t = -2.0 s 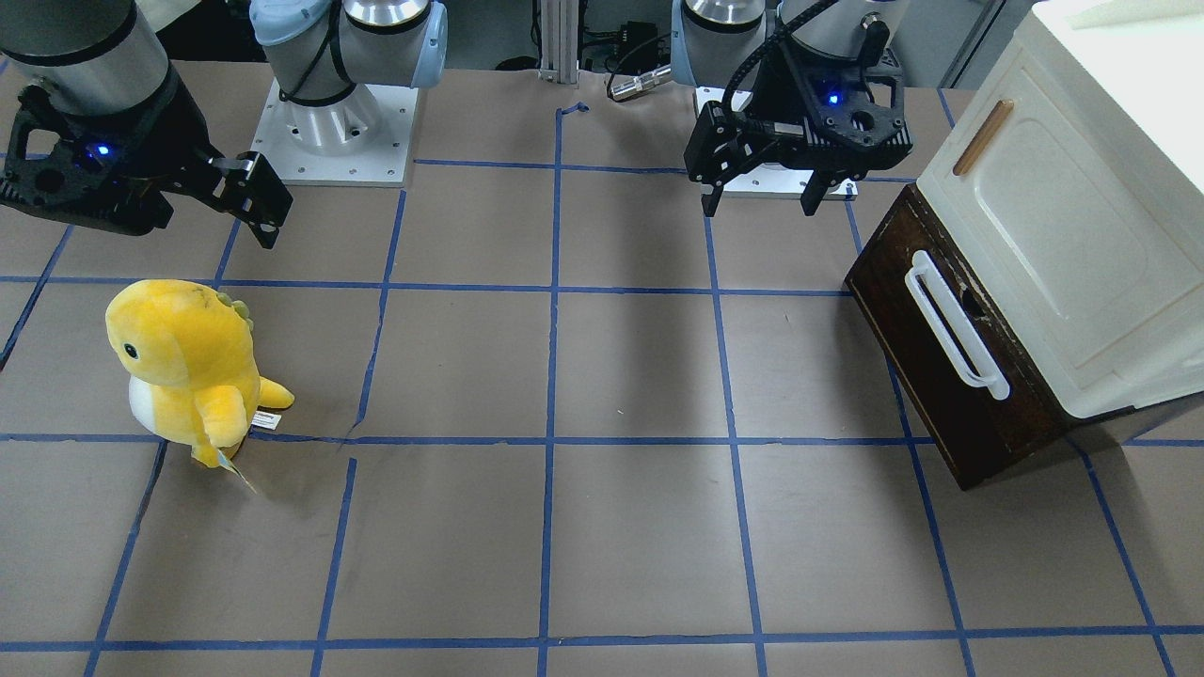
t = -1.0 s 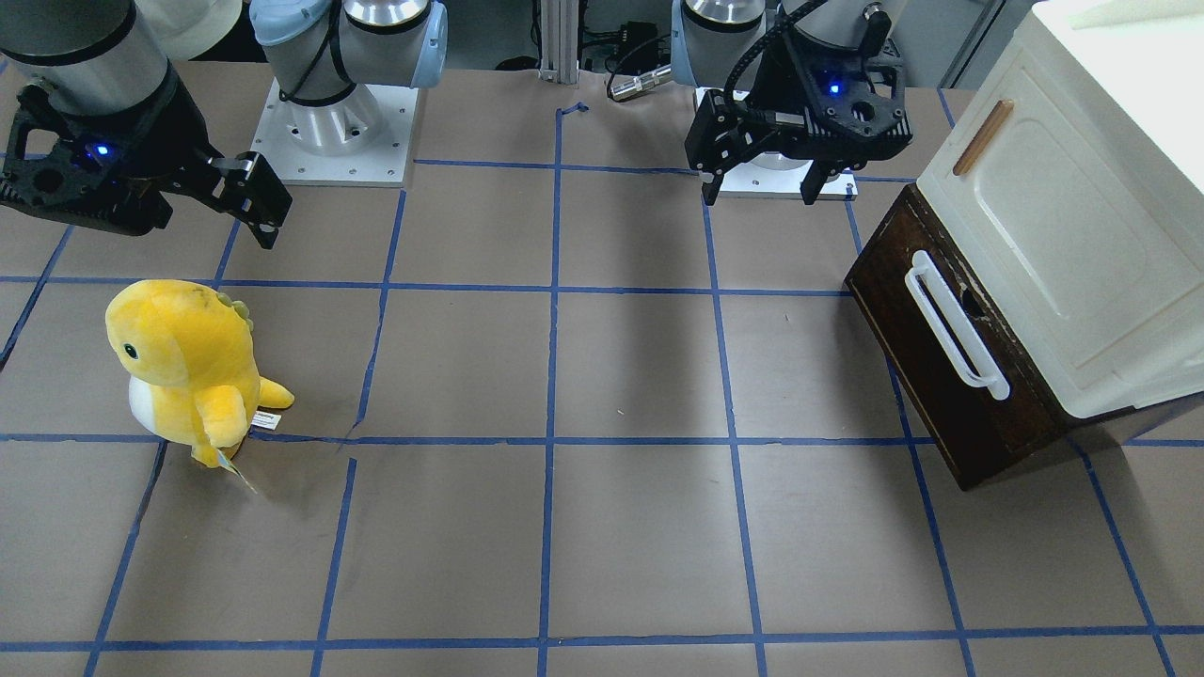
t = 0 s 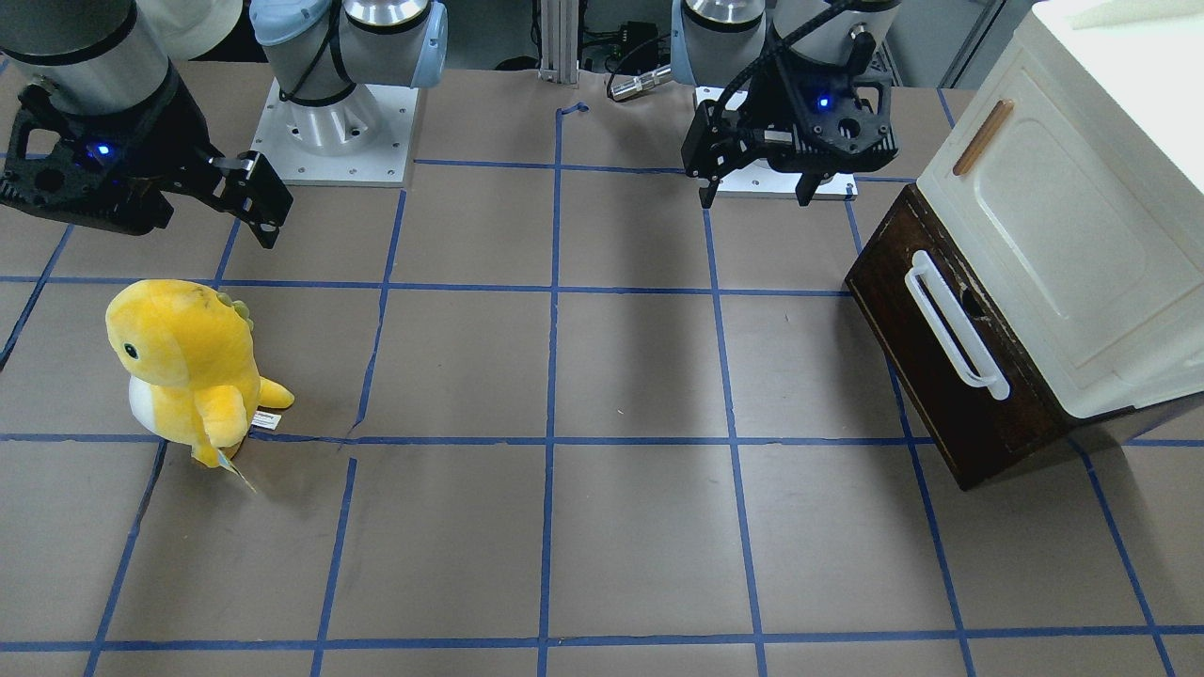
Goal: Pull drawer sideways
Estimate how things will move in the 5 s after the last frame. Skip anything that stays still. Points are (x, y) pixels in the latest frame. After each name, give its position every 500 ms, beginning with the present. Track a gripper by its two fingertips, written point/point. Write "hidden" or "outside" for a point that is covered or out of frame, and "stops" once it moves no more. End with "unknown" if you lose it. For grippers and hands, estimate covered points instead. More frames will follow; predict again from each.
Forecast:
dark wooden drawer with white handle: (1035, 325) (1035, 325) (1035, 325) (1035, 325) (1034, 326) (1032, 326) (1030, 327) (1026, 328) (1014, 330) (1002, 331) (988, 333)
robot's left gripper: (794, 202)/(707, 206) (782, 243)/(704, 253) (860, 275)/(795, 292) (943, 298)/(884, 307) (964, 307)/(918, 310) (954, 309)/(935, 311) (951, 311)/(933, 312) (945, 315)/(927, 316) (934, 316)/(918, 317) (922, 318)/(906, 319) (908, 319)/(894, 320)

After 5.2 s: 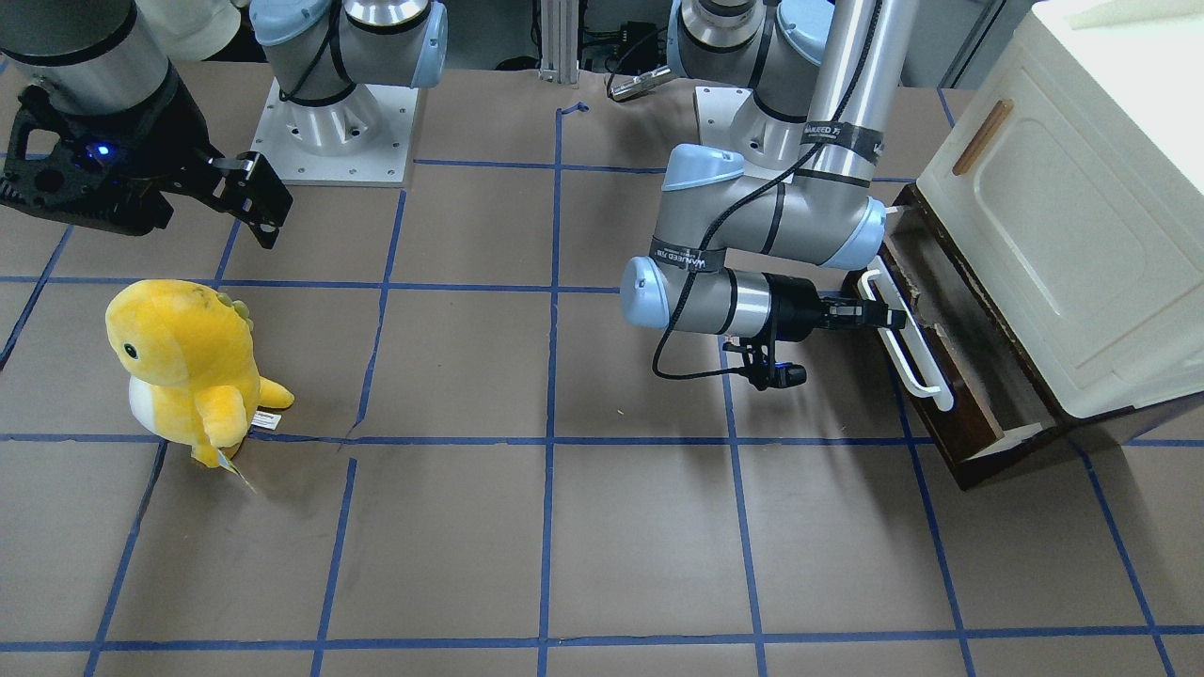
dark wooden drawer with white handle: (984, 333) (976, 334) (969, 336) (962, 337) (957, 338) (952, 339) (947, 340) stops
robot's left gripper: (905, 319)/(890, 320) (895, 319)/(881, 320) (885, 320)/(872, 320) (882, 324)/(869, 324) (878, 325)/(865, 326) (866, 327)/(853, 328) (856, 327)/(844, 327) (847, 319)/(800, 329) (802, 296)/(732, 310) (768, 234)/(682, 240) (832, 203)/(744, 205)

